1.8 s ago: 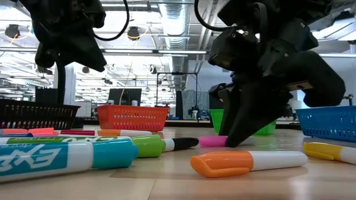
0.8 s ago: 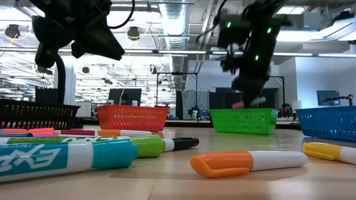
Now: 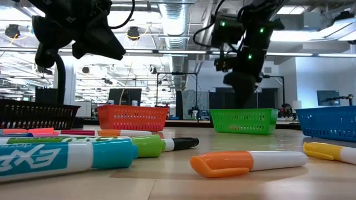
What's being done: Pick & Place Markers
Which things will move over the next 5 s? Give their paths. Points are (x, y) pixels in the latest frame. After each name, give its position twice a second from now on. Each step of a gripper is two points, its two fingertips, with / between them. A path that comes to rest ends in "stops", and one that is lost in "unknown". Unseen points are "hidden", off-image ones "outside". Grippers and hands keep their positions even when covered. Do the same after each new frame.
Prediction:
orange-capped marker: (249, 162) (249, 162) (249, 162) (249, 162) (245, 157) (234, 146) (224, 135) (224, 135) (224, 135) (227, 103) hidden
robot's left gripper: (123, 58)/(125, 53) (123, 57)/(125, 53) (125, 54)/(128, 49) (126, 54)/(128, 49) (126, 54)/(128, 49) (126, 54)/(128, 50) (126, 53)/(128, 49) (127, 53)/(129, 48) stops
robot's right gripper: (236, 109)/(238, 108) (245, 76)/(244, 82) (249, 33)/(232, 50) (291, 131)/(251, 135) (267, 177)/(247, 169) (245, 87)/(238, 88) (236, 81)/(236, 81) (210, 120)/(211, 121) (225, 145)/(224, 143) (219, 117)/(219, 117) (247, 94)/(248, 94)

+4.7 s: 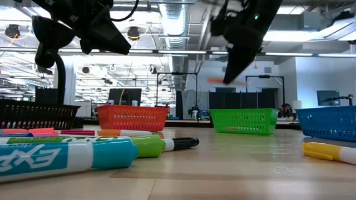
yellow-capped marker: (342, 154) (342, 154) (342, 154) (342, 154) (342, 154) (332, 153) (265, 116) (248, 79) (254, 94) hidden hidden
robot's left gripper: (129, 52)/(130, 48) (129, 52)/(130, 48) (130, 51)/(132, 47) (131, 51)/(132, 47) (134, 45)/(136, 41) (134, 45)/(136, 40) (135, 44)/(136, 40) (135, 44)/(136, 40) (136, 42)/(137, 38) (136, 42)/(137, 38) (135, 40)/(136, 35)
robot's right gripper: (225, 84)/(226, 83) (250, 109)/(252, 107) (246, 92)/(253, 96) (299, 85)/(305, 93) (340, 158)/(342, 163) (325, 165)/(325, 166) (238, 114)/(239, 115) (238, 74)/(239, 73) (248, 95)/(248, 94) (246, 105)/(248, 104) (240, 104)/(244, 104)

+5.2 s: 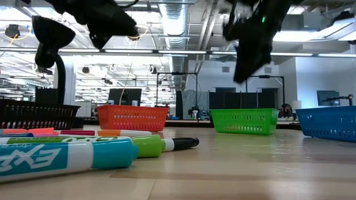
orange-capped marker: (125, 133) (125, 133) (125, 133) (124, 133) (126, 131) (141, 117) (157, 103) (171, 93) (184, 88) (196, 83) (204, 81)
robot's left gripper: (136, 33)/(135, 25) (148, 36)/(145, 27) (150, 102)/(151, 100) (125, 129)/(125, 130) (122, 135)/(122, 135) (159, 104)/(160, 104) (165, 97)/(166, 97) (167, 95)/(167, 95) stops
robot's right gripper: (235, 81)/(238, 83) (242, 31)/(238, 37) (214, 20)/(213, 24) (211, 25)/(211, 29) (207, 42)/(207, 47) (194, 78)/(191, 83) (175, 99)/(174, 102) (174, 92)/(172, 95) (173, 93)/(173, 94) (180, 101)/(180, 102) (231, 80)/(231, 80)

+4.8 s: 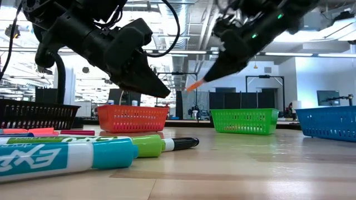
thin magenta Expo marker: (55, 133) (55, 133) (55, 133) (55, 133) (55, 133) (51, 133) (60, 128) (117, 89) (145, 70) (148, 72) (158, 72)
robot's left gripper: (166, 96)/(168, 94) (166, 96)/(168, 93) (166, 96)/(168, 93) (155, 69)/(154, 63) (80, 114)/(75, 112) (59, 137)/(55, 137) (66, 135)/(66, 135) (138, 78)/(138, 77) (158, 66)/(159, 64) (160, 57)/(160, 56) (159, 57)/(159, 56)
robot's right gripper: (204, 81)/(205, 81) (252, 101)/(252, 101) (246, 101)/(247, 101) (245, 101)/(247, 100) (245, 101)/(247, 101) (245, 101)/(247, 101) (236, 96)/(239, 97) (215, 58)/(214, 62) (212, 45)/(210, 49) (181, 37)/(180, 43) (159, 41)/(158, 48)

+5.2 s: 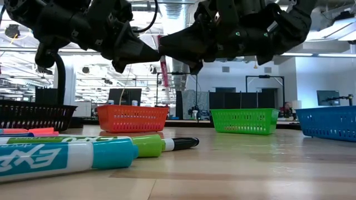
thin magenta Expo marker: (164, 71) (160, 98) (152, 133) (144, 133) (133, 131) (133, 131) (134, 131) (134, 131) (136, 131) (140, 131) (154, 130)
robot's left gripper: (159, 57)/(159, 56) (160, 55)/(160, 55) (159, 54)/(159, 54) (158, 56)/(158, 56) (158, 57)/(158, 56) (152, 63)/(152, 60) stops
robot's right gripper: (160, 44)/(159, 51) (162, 45)/(160, 52) (179, 81)/(179, 85) (160, 124)/(165, 125) (161, 131)/(166, 131) (154, 113)/(156, 112) (149, 110)/(151, 109) (150, 112)/(151, 111) (147, 109)/(149, 109) (149, 140)/(150, 137) (155, 136)/(155, 136)

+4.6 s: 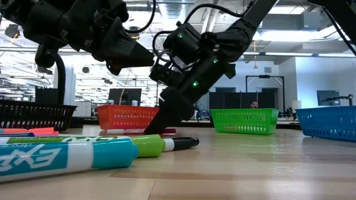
thin magenta Expo marker: (141, 131) (157, 129) (239, 82) (328, 83) (355, 95) hidden hidden hidden hidden hidden hidden
robot's right gripper: (150, 139)/(151, 137) (162, 131)/(162, 130) (241, 72)/(241, 72) (333, 80)/(334, 80) outside outside (335, 80)/(337, 83) (324, 7)/(305, 21) outside outside outside

